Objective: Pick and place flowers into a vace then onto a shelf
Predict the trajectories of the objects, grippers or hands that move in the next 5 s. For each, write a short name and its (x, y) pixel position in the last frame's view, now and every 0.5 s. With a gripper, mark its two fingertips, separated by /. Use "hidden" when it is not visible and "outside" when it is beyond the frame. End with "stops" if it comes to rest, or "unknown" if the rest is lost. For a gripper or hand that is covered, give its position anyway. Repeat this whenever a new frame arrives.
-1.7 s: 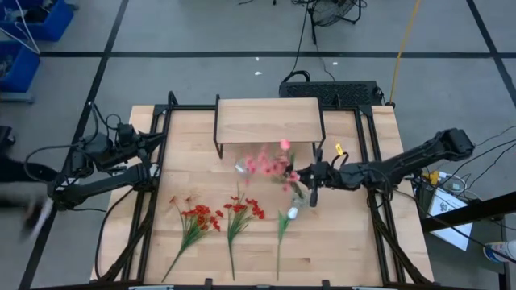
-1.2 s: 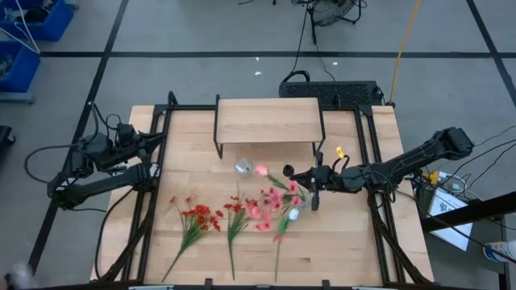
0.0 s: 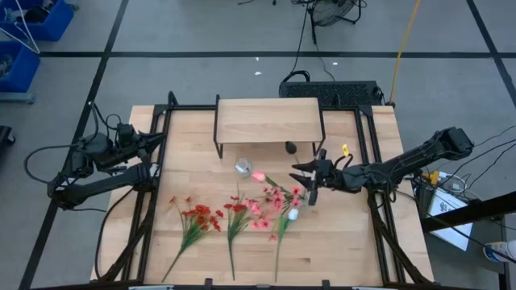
black tulip: (295, 158) (297, 158) (298, 158) (298, 158) (298, 158) (298, 158) (298, 158) (296, 159) (281, 173) (263, 191) (264, 191)
pink tulip: (271, 183) (271, 183) (271, 184) (271, 184) (271, 184) (271, 184) (271, 184) (265, 185) (259, 192) (256, 199) (256, 199)
pink blossom bunch: (272, 205) (272, 205) (272, 205) (272, 205) (271, 204) (269, 203) (268, 203) (262, 207) (256, 209) stops
robot's right gripper: (290, 173)/(292, 166) (299, 158)/(301, 152) (312, 172)/(312, 167) (307, 184)/(307, 183) (292, 196)/(292, 196) (285, 215)/(287, 216) (282, 228)/(286, 230) (281, 225)/(284, 226) (271, 230)/(278, 234) (281, 208)/(289, 212) (283, 215)/(291, 218)

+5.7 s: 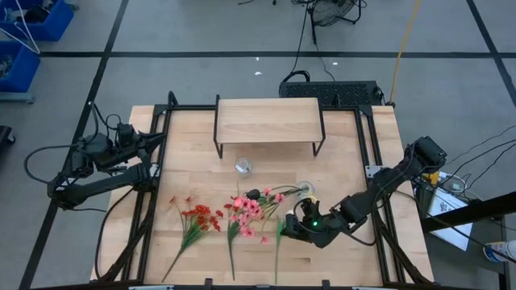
white tulip: (281, 233) (281, 233) (281, 233) (281, 233) (281, 233) (281, 233) (283, 232) (294, 231) (311, 206) (319, 178) (318, 157)
robot's right gripper: (281, 233)/(288, 236) (273, 240)/(281, 243) (271, 235)/(280, 237) (272, 232)/(282, 233) (273, 233)/(282, 234) (273, 235)/(282, 236) (281, 236)/(282, 236) (288, 243)/(288, 243) (308, 213)/(308, 213) (320, 169)/(320, 169) (316, 151)/(316, 151)

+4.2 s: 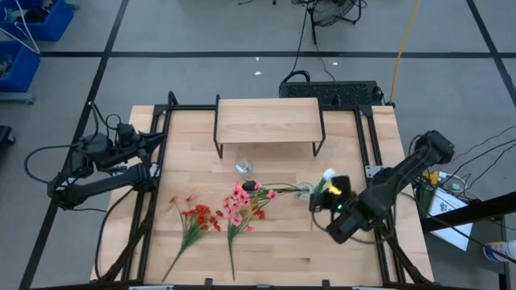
white tulip: (319, 190) (318, 170) (318, 149) (314, 154) (311, 158) (308, 163) (305, 166) (303, 168) stops
black tulip: (262, 186) (262, 186) (262, 186) (262, 186) (265, 185) (277, 169) (284, 167) (287, 176) (289, 184) (287, 173) (285, 167)
pink tulip: (256, 194) (256, 194) (256, 194) (256, 194) (257, 192) (256, 182) (256, 184) (256, 197) (256, 209) stops
pink blossom bunch: (248, 202) (248, 202) (248, 202) (248, 202) (249, 200) (261, 186) (269, 185) (273, 195) (278, 206) stops
robot's right gripper: (315, 194)/(315, 194) (321, 156)/(321, 156) (313, 153)/(313, 153) (309, 157)/(309, 157) (307, 161)/(307, 161) (301, 170)/(301, 170) (302, 176)/(302, 176) (299, 178)/(301, 177) (295, 180)/(302, 176) (299, 171)/(305, 167) (305, 157)/(309, 151)

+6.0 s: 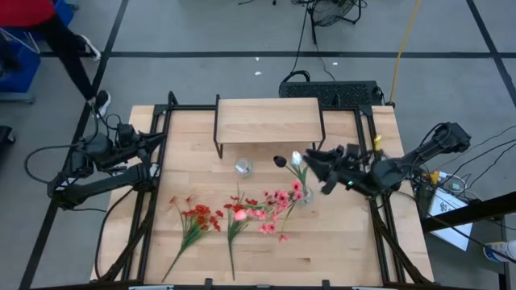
red flower bunch: (240, 222) (240, 222) (240, 222) (240, 222) (240, 222) (240, 222) (240, 222) (240, 222) (240, 223) (240, 218) (231, 200)
robot's left gripper: (166, 134)/(166, 136) (165, 133)/(166, 134) (157, 123)/(157, 124) (200, 142)/(201, 141) (229, 202)/(231, 202) (237, 250)/(239, 250) (227, 241)/(234, 240) (227, 238)/(240, 238) (229, 239)/(238, 240) (238, 232)/(239, 232) (226, 216)/(227, 216)
robot's right gripper: (303, 156)/(306, 150) (333, 141)/(333, 139) (339, 144)/(338, 142) (339, 153)/(337, 151) (333, 158)/(332, 155) (328, 162)/(328, 160) (327, 164)/(327, 161) (326, 165)/(326, 162) stops

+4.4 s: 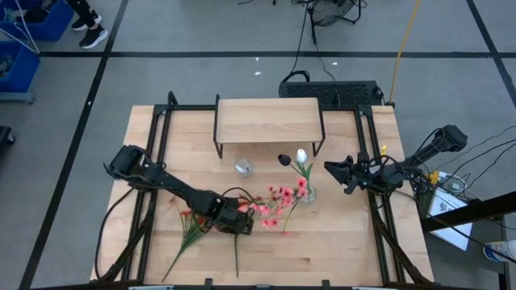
red flower bunch: (241, 219) (233, 207) (224, 172) (221, 136) (231, 115) (238, 122) (246, 128) (253, 134) (259, 141) (260, 143) (256, 139)
robot's left gripper: (237, 232)/(238, 232) (229, 222)/(229, 222) (222, 190)/(222, 190) (216, 145)/(216, 145) (228, 124)/(228, 124) (239, 134)/(239, 134) (241, 137)/(242, 137) (243, 140)/(244, 141) (249, 150)/(250, 152) (248, 153)/(254, 158) (245, 151)/(254, 159)
robot's right gripper: (324, 167)/(324, 165) (324, 168)/(324, 165) (324, 165)/(325, 162) (325, 162)/(326, 159) (327, 159)/(328, 157) stops

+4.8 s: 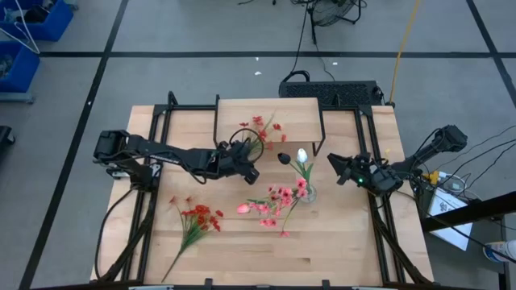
red flower bunch: (194, 226) (194, 226) (194, 226) (194, 226) (194, 226) (194, 226) (194, 226) (194, 226) (194, 227) (197, 222) (203, 208)
robot's left gripper: (247, 153)/(255, 160) (243, 148)/(252, 156) (241, 152)/(251, 160) (222, 160)/(231, 167) (203, 201)/(213, 208) (194, 236)/(208, 245) (187, 244)/(202, 253) (185, 237)/(200, 246) (188, 240)/(203, 249) (190, 239)/(198, 243) (202, 230)/(203, 230)

